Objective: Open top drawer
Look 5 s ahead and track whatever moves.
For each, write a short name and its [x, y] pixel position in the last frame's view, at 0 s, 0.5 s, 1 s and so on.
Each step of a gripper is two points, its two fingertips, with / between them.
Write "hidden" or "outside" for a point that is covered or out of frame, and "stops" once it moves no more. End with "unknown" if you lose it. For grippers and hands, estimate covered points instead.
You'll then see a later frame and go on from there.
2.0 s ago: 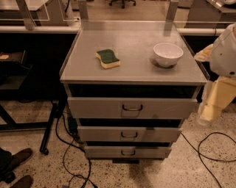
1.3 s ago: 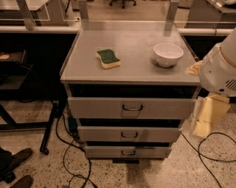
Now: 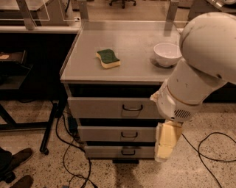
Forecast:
robot gripper: [160, 160]/[151, 98] [148, 155]/[145, 102] [137, 149]/[138, 101] [130, 145]/[133, 98] [122, 139]/[125, 95] [122, 139]/[126, 98] [125, 139]/[128, 101] [124, 138]/[128, 102] [124, 138]/[128, 103] [126, 140]/[129, 106] [127, 143]/[130, 108]

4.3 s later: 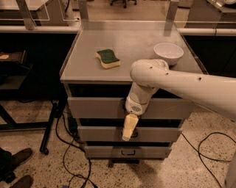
gray top drawer: [132, 105] [132, 105] [132, 106] [132, 110] [132, 113] [132, 113] [132, 113] [132, 113] [132, 113] [133, 115] [133, 117]
robot gripper: [126, 139]/[129, 105] [127, 142]/[130, 107] [129, 147]/[132, 112] [132, 155]/[135, 118] [136, 166]/[139, 124] [133, 159]/[137, 118] [128, 156]/[132, 116] [126, 159]/[129, 120] [128, 163]/[131, 124] [131, 165]/[133, 127] [137, 171]/[138, 131]

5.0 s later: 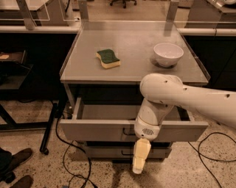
gray top drawer: [133, 117] [133, 118] [133, 121] [134, 122] [134, 124] stops
robot gripper: [137, 171]/[138, 131] [138, 174]/[138, 133] [140, 178]/[140, 137] [144, 184]/[141, 140] [145, 187]/[141, 144] [147, 187]/[142, 145] [148, 187]/[142, 146] [156, 187]/[148, 150] [180, 187]/[165, 162] [177, 187]/[162, 160] [179, 187]/[162, 155]

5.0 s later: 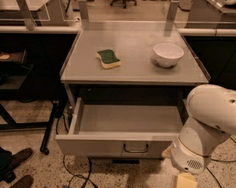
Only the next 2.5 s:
robot gripper: [179, 187]/[162, 155] [179, 187]/[165, 146] [176, 186]/[167, 132] [171, 173]/[167, 128] [170, 173]/[168, 129] [171, 178]/[169, 134]

